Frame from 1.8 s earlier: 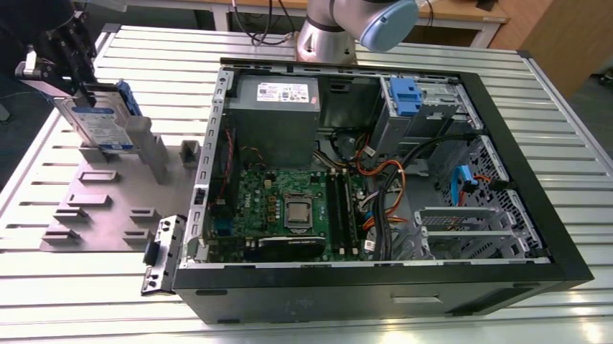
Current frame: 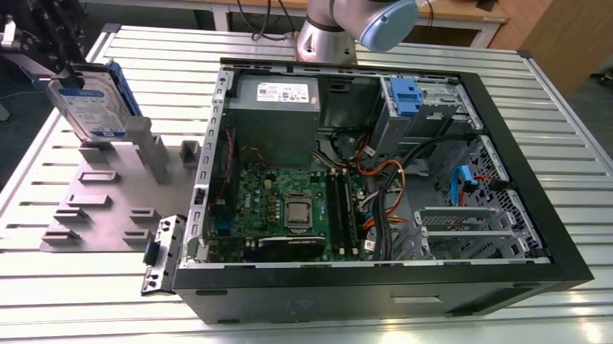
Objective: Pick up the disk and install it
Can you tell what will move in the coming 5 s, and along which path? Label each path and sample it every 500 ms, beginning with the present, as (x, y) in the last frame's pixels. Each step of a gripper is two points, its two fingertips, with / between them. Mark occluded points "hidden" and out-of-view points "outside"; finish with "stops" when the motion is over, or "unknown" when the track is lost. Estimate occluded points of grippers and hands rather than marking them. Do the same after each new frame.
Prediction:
hard disk in blue caddy: (95, 104) (94, 102) (92, 100) (91, 98) (90, 96) (87, 92) (83, 85) (79, 78) (76, 72) stops
gripper: (89, 82)/(82, 94) (86, 76)/(79, 88) (85, 76)/(78, 88) (85, 76)/(78, 88) (84, 74)/(77, 87) (81, 68)/(74, 81) (77, 62)/(70, 74) (71, 52)/(63, 64) (66, 43)/(58, 56) stops

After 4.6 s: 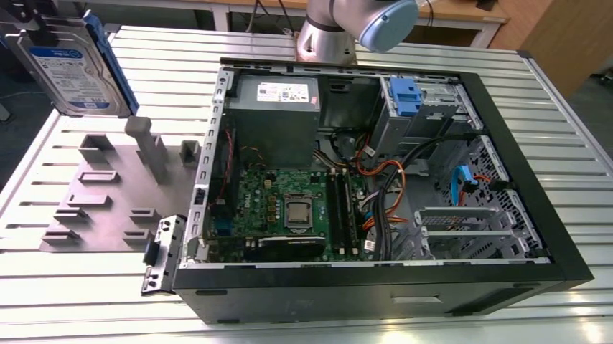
hard disk in blue caddy: (75, 70) (75, 70) (73, 66) (70, 60) (69, 58) (68, 57) (67, 56) (66, 54) (64, 50) (62, 47) (59, 43)
gripper: (65, 41)/(56, 54) (65, 41)/(56, 53) (63, 38)/(54, 51) (58, 30)/(49, 43) (57, 28)/(48, 41) (57, 27)/(48, 40) (55, 25)/(46, 38) (54, 22)/(44, 35) (51, 18)/(42, 31) (48, 13)/(39, 26) (46, 9)/(36, 21)

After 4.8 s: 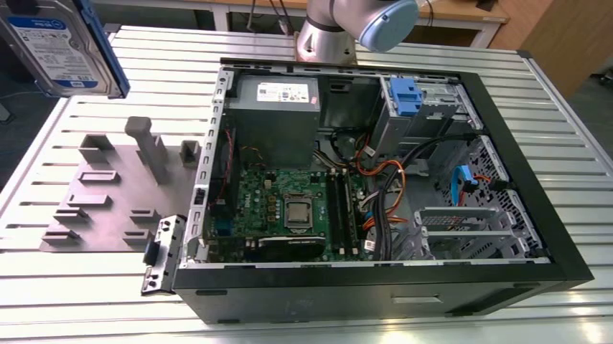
hard disk in blue caddy: (60, 45) (58, 41) (56, 38) (56, 37) (55, 36) (53, 32) (50, 28) (49, 24) (47, 22) stops
gripper: (47, 11)/(37, 23) (43, 5)/(33, 17) (42, 3)/(32, 16) (42, 3)/(32, 15) (41, 1)/(31, 13) outside/(27, 8) outside/(24, 2) outside outside outside outside

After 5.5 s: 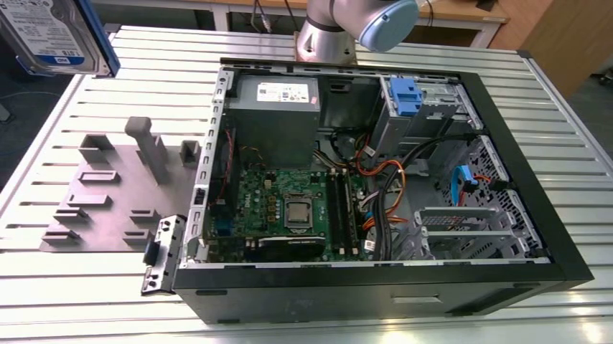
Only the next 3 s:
hard disk in blue caddy: (45, 18) (46, 18) (48, 19) (51, 19) (55, 20) (59, 20) (63, 20)

